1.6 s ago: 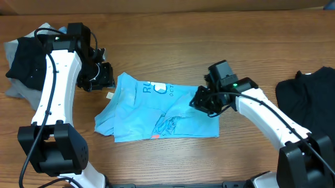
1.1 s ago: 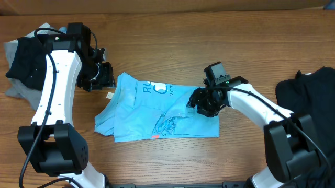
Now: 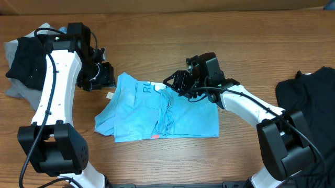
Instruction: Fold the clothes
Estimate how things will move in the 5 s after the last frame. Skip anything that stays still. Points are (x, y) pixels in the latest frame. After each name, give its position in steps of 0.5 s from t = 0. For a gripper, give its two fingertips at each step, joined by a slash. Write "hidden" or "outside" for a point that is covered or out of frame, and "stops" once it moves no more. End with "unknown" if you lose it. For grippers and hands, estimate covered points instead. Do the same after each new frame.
robot's left gripper: (101, 88)/(115, 86) (100, 88)/(116, 86) (101, 89)/(115, 86) (101, 89)/(115, 87) (101, 89)/(115, 87) (101, 90)/(115, 88) (101, 91)/(115, 89) (100, 91)/(115, 89) (86, 88)/(110, 84) (100, 101)/(121, 95) (107, 107)/(126, 102)
robot's right gripper: (165, 83)/(171, 87) (180, 108)/(181, 109) (165, 120)/(168, 122) (165, 121)/(167, 122) (169, 112)/(170, 113) (175, 115)/(175, 115) (157, 118)/(157, 118) (170, 106)/(170, 106) (167, 115)/(168, 115) (178, 95)/(186, 96) (182, 98)/(191, 98)

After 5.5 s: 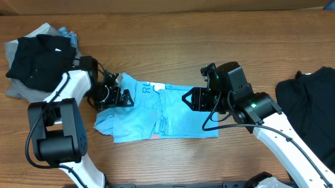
light blue printed T-shirt: (155, 111) (160, 111) (154, 109) (149, 108) (143, 106) stops
robot's left gripper: (116, 107)/(134, 105) (131, 108)/(138, 107) (129, 119)/(129, 119) (110, 92)/(111, 91) (135, 92)/(147, 91) (126, 95)/(134, 94) (133, 106)/(134, 106) (154, 116)/(154, 116) (135, 113)/(135, 113) (158, 130)/(158, 130) (139, 105)/(141, 105)
robot's right gripper: (183, 99)/(192, 99) (184, 100)/(193, 100) (195, 96)/(205, 96) (210, 88)/(219, 90) (210, 92)/(220, 94) stops

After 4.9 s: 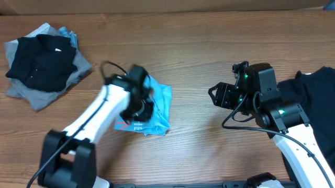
robot's left gripper: (145, 119)/(147, 119) (132, 95)/(132, 95) (155, 88)/(155, 88) (172, 97)/(172, 97) (146, 88)/(147, 88) (140, 82)/(140, 82) (170, 79)/(170, 79) (158, 78)/(159, 78) (128, 93)/(134, 92) (125, 96)/(134, 95) (126, 100)/(135, 99)
robot's right gripper: (209, 92)/(221, 94) (209, 93)/(221, 95) (209, 92)/(221, 95) (209, 93)/(221, 95) (201, 89)/(212, 91) (192, 97)/(203, 99) (192, 98)/(204, 100) (191, 94)/(205, 96) (164, 97)/(174, 98) (157, 99)/(163, 99) (173, 97)/(176, 97)

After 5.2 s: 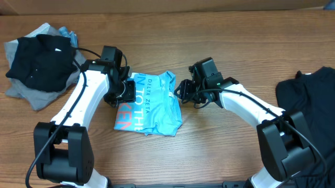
robot's left gripper: (126, 100)/(135, 99) (126, 100)/(134, 99) (126, 100)/(134, 99) (126, 100)/(134, 99) (126, 101)/(134, 100) (123, 108)/(132, 107) (124, 110)/(133, 109) (124, 115)/(125, 115) (117, 116)/(125, 114) (119, 111)/(127, 109) (112, 100)/(129, 96)
robot's right gripper: (174, 93)/(182, 95) (170, 76)/(180, 78) (167, 80)/(173, 82) (179, 78)/(184, 80) (181, 81)/(189, 85) (184, 95)/(193, 98) (171, 123)/(182, 127) (174, 125)/(182, 130) (172, 125)/(179, 130) (175, 125)/(185, 133) (176, 121)/(186, 128)

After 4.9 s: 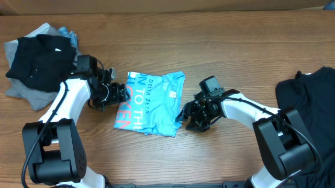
light blue printed T-shirt: (151, 103) (151, 103) (165, 108) (166, 108) (169, 109) (164, 104) (129, 69) (81, 31) (47, 52) stops
robot's left gripper: (113, 101)/(129, 97) (125, 100)/(137, 96) (142, 104)/(151, 102) (142, 105)/(154, 102) (155, 108)/(161, 107) (153, 110)/(153, 110) (127, 58)/(128, 58) (60, 23)/(61, 23) (28, 60)/(32, 56) outside/(11, 58) (60, 59)/(90, 57)
robot's right gripper: (176, 121)/(186, 128) (176, 121)/(186, 128) (176, 121)/(186, 127) (182, 124)/(184, 126) (182, 124)/(185, 126) (179, 121)/(186, 127) (174, 106)/(191, 113) (175, 108)/(192, 116) (175, 109)/(192, 116) (175, 109)/(191, 117) (185, 93)/(206, 94)

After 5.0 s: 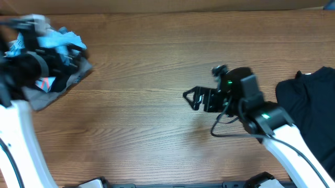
robot's left gripper: (60, 59)/(90, 57) (89, 88)/(124, 96) (88, 87)/(123, 94) (89, 86)/(124, 93) (89, 86)/(124, 93) (89, 86)/(124, 93) (89, 86)/(124, 93) (89, 86)/(124, 93) (90, 86)/(124, 93) (89, 85)/(124, 92) (85, 85)/(118, 88)
robot's right gripper: (185, 93)/(206, 94) (203, 78)/(229, 74) (204, 78)/(230, 75) (214, 81)/(242, 77) (238, 90)/(267, 90) (238, 103)/(263, 103) (237, 105)/(262, 103) (233, 108)/(257, 106) stops

